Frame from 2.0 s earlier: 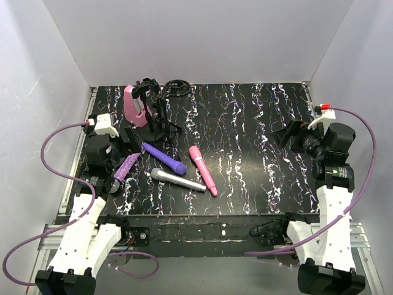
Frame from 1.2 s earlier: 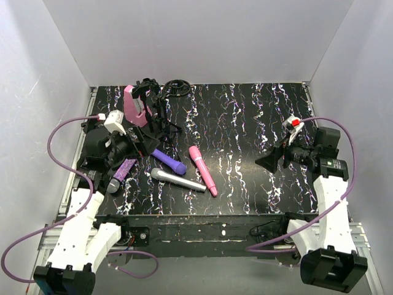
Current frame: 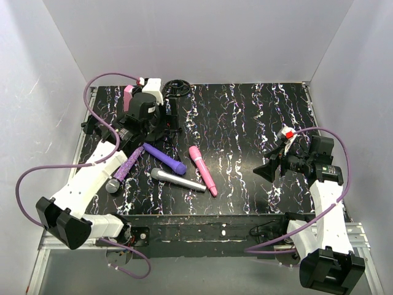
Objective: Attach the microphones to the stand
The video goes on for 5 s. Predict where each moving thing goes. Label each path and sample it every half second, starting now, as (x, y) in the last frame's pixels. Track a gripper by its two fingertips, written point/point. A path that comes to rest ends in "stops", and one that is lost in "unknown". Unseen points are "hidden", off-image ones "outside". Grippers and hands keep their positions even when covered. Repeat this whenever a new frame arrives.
black tripod stand with ring mount: (167, 114) (168, 114) (175, 110) (188, 100) (207, 99) (230, 118) (238, 126) stops
robot's left gripper: (156, 115)/(179, 116) (164, 109)/(178, 112) (169, 104)/(171, 104) (187, 86)/(189, 87) (203, 86)/(205, 87) (227, 103)/(229, 104) (229, 113)/(238, 121) (202, 115)/(222, 126) (174, 146)/(195, 145) (161, 161)/(180, 150) (152, 162)/(169, 150)

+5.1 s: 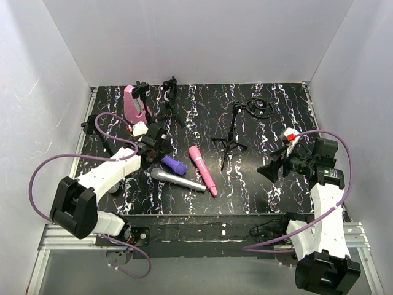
plain purple microphone: (165, 159) (167, 158) (170, 153) (173, 150) (177, 155) (180, 162) (181, 181) (191, 198) (201, 207) (210, 208) (213, 203)
silver microphone: (177, 180) (177, 180) (175, 187) (172, 195) (171, 201) (172, 198) (173, 192) (175, 187) (176, 184) stops
black round-base microphone stand: (147, 113) (147, 113) (152, 110) (157, 106) stops
robot's left gripper: (150, 161)/(167, 150) (159, 162)/(171, 154) (167, 157)/(173, 153) (169, 148)/(175, 144) (178, 154)/(183, 153) (181, 161)/(186, 161) (183, 179)/(187, 179) (193, 199)/(197, 199) (207, 206)/(211, 207) (218, 204)/(222, 205) (209, 185)/(221, 189)
robot's right gripper: (257, 169)/(269, 155) (257, 169)/(269, 155) (257, 169)/(269, 156) (257, 169)/(269, 156) (256, 171)/(268, 156) (255, 174)/(265, 158) (257, 183)/(263, 162) (251, 198)/(249, 174) (238, 200)/(228, 177) (231, 202)/(224, 191) (232, 203)/(227, 195)

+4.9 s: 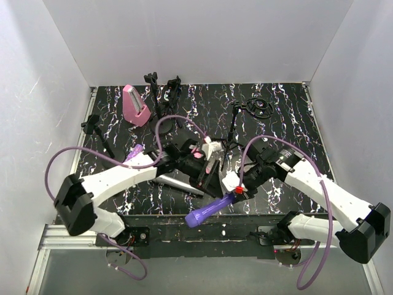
plain purple microphone: (211, 208) (225, 169) (233, 122) (232, 124) (244, 106) (256, 88) (267, 73) (268, 76) (267, 88) (262, 101) (258, 112)
robot's left gripper: (213, 194)/(223, 196) (169, 144)/(181, 158) (201, 137)/(213, 144) (229, 120)/(236, 122) (230, 105)/(235, 106) (257, 64)/(264, 67) (267, 70)/(274, 74) (268, 71)/(275, 77) (265, 84)/(271, 90) (260, 82)/(276, 96) (234, 87)/(256, 103)
robot's right gripper: (231, 203)/(226, 195) (240, 177)/(239, 168) (244, 139)/(246, 133) (241, 140)/(242, 135) (258, 137)/(266, 126) (269, 158)/(281, 150) stops

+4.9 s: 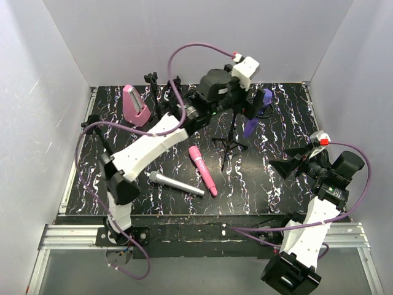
black round-base microphone stand: (157, 106) (157, 106) (157, 106) (157, 106) (157, 106) (158, 109) (164, 123) (170, 125) stops
robot's left gripper: (242, 86)/(263, 102) (156, 86)/(182, 88) (145, 96)/(166, 92) (150, 79)/(154, 78) (148, 84)/(155, 82) (148, 88)/(152, 87) (157, 98)/(161, 97) (161, 106)/(176, 104) (143, 123)/(168, 121) (149, 173)/(168, 162) (161, 190)/(177, 174)
robot's right gripper: (270, 159)/(283, 149) (270, 159)/(284, 149) (270, 160)/(283, 150) (270, 160)/(283, 150) (270, 160)/(283, 150) (270, 160)/(283, 150) (270, 160)/(283, 150) (270, 160)/(283, 150) (267, 165)/(279, 152) (266, 167)/(276, 155) (266, 168)/(277, 155)

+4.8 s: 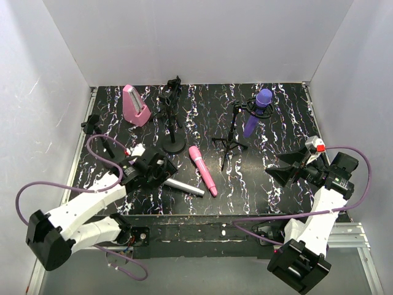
silver microphone: (176, 184) (176, 184) (174, 186) (170, 178) (184, 146) (209, 110) (200, 99) (195, 99) (197, 103) (201, 107) (204, 108)
robot's left gripper: (158, 186)/(176, 170) (163, 191)/(176, 176) (169, 186)/(173, 181) (164, 174)/(169, 170) (184, 131)/(189, 136) (212, 107)/(218, 111) (200, 92)/(206, 96) (191, 94)/(201, 99) (143, 126)/(167, 142) (136, 107)/(155, 115) (150, 111)/(163, 120)
robot's right gripper: (266, 168)/(277, 155) (266, 168)/(277, 155) (266, 168)/(277, 155) (267, 165)/(277, 151) (250, 178)/(251, 156) (223, 145)/(225, 127) (200, 139)/(201, 123) (190, 131)/(191, 125) (196, 133)/(196, 127) (206, 140)/(203, 133) (207, 142)/(204, 135)

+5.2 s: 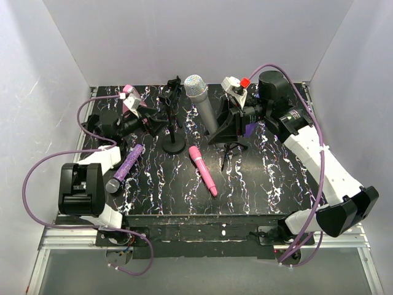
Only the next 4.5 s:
silver microphone: (204, 108) (203, 106) (203, 108) (201, 112) (199, 115) (197, 119) (198, 125) (200, 127) (194, 127) (191, 126)
black round-base microphone stand: (171, 125) (171, 125) (167, 132) (173, 148) stops
robot's left gripper: (157, 110)/(169, 121) (174, 115)/(176, 118) (162, 117)/(164, 118) (171, 132)/(173, 133) (160, 137)/(180, 143) (149, 136)/(169, 157) (138, 103)/(153, 122) (154, 107)/(158, 131) (170, 107)/(170, 129) (173, 112)/(172, 127)
robot's right gripper: (206, 141)/(203, 134) (205, 140)/(202, 133) (205, 142)/(202, 136) (204, 145)/(201, 138) (203, 147)/(200, 140) (202, 144)/(199, 137) (204, 149)/(200, 142) (205, 151)/(201, 144) (200, 151)/(196, 144) (197, 150)/(194, 143)

